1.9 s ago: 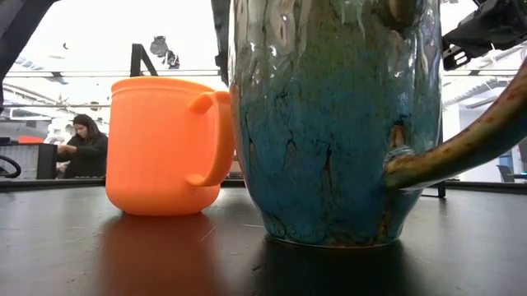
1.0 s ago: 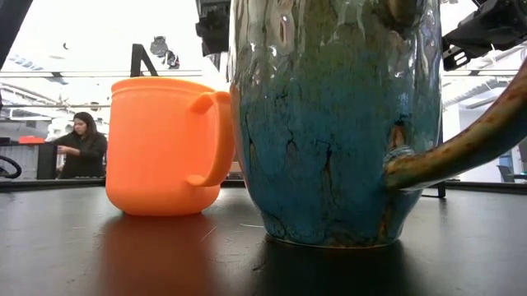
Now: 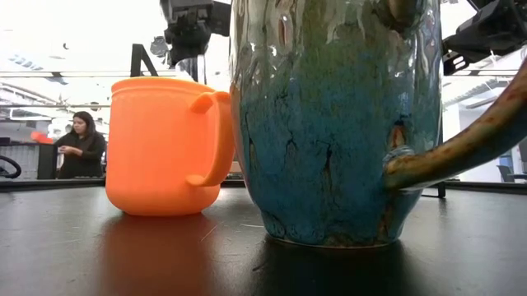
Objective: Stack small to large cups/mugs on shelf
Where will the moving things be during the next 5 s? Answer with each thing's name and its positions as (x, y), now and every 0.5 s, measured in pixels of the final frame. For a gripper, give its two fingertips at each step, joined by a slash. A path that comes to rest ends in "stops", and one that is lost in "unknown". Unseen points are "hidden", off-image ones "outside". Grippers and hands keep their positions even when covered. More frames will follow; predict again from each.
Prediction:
clear glass cup: (198, 89) (196, 92) (196, 102) (198, 104) hidden hidden hidden hidden hidden hidden hidden
left gripper: (193, 82)/(201, 83) (193, 85)/(201, 86) (191, 94)/(201, 94) (193, 98)/(203, 98) (197, 99)/(206, 99) (198, 104)/(206, 104) (195, 114)/(203, 114) (196, 115)/(204, 115) (197, 116)/(206, 116) (199, 117)/(207, 117) (200, 129)/(208, 129)

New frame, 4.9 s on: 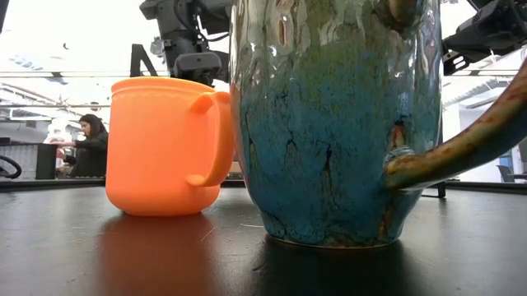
left gripper: (200, 129)/(208, 129) (198, 126)/(208, 126) (197, 125)/(209, 125) (196, 124)/(210, 124) (207, 95)/(210, 91) (214, 58)/(206, 51) (202, 34)/(180, 25) (174, 16)/(140, 12) (147, 43)/(107, 51) (140, 64)/(92, 76) (108, 16)/(85, 52)

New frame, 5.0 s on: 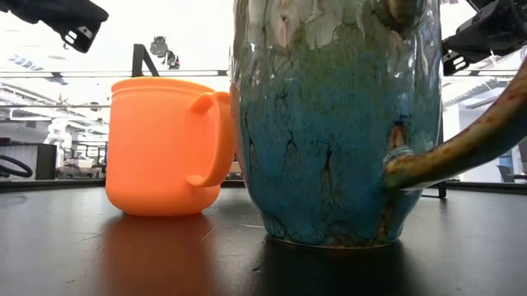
orange plastic mug: (167, 146) (167, 146) (167, 146) (167, 146) (167, 146) (167, 146) (167, 146) (185, 149) stops
left gripper: (108, 16)/(85, 52) (105, 13)/(85, 53) (134, 6)/(103, 51) (166, 19)/(114, 56) (156, 25)/(103, 59) (143, 25)/(95, 58) (109, 86)/(70, 85) (135, 25)/(95, 21) (163, 78)/(147, 66) (165, 99)/(156, 92) (169, 99)/(163, 101)

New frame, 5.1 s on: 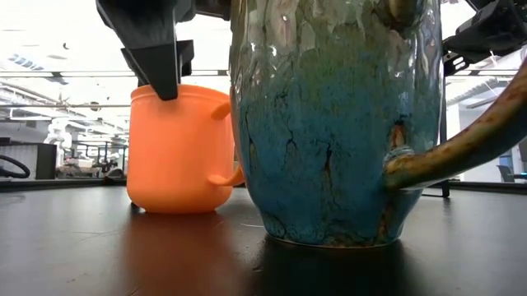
orange plastic mug: (184, 149) (166, 133) (160, 73) (196, 8) (257, 0) hidden hidden hidden hidden hidden hidden
left gripper: (170, 99)/(165, 103) (154, 108)/(160, 98) (132, 55)/(143, 48) outside outside outside outside (275, 81)/(284, 81) (272, 96)/(281, 96) (268, 103)/(277, 103) (264, 109)/(273, 109)
right gripper: (420, 54)/(445, 74) (420, 54)/(445, 74) (420, 54)/(445, 74) (420, 54)/(445, 74) (420, 54)/(445, 74) (420, 54)/(445, 74) (420, 55)/(444, 75) (420, 57)/(443, 76) (423, 62)/(441, 79) (424, 64)/(440, 80) (425, 65)/(440, 81)

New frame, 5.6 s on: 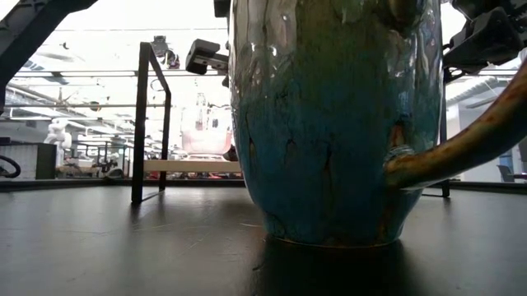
left gripper: (259, 115)/(268, 115) (261, 117)/(269, 117) (262, 119)/(270, 119) (264, 119)/(273, 119) (267, 116)/(277, 116) (267, 116)/(277, 116) (267, 115)/(278, 115) (267, 114)/(279, 114) stops

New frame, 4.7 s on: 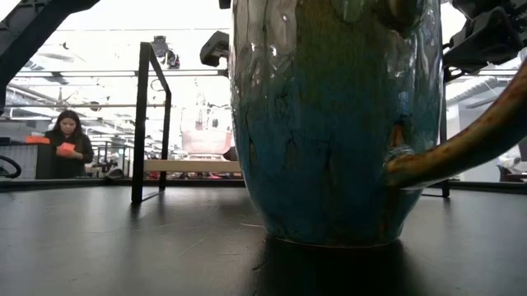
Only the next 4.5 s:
left gripper: (268, 111)/(283, 111) (268, 115)/(283, 115) (270, 74)/(284, 74) (252, 41)/(264, 36) outside outside outside outside (133, 66)/(117, 89) (134, 64)/(117, 87)
right gripper: (427, 67)/(439, 82) (427, 67)/(439, 82) (427, 67)/(439, 82) (427, 67)/(439, 82) (427, 67)/(439, 82) (427, 67)/(439, 82) (419, 64)/(433, 80) (410, 59)/(425, 76) (401, 54)/(417, 73) (380, 59)/(397, 78)

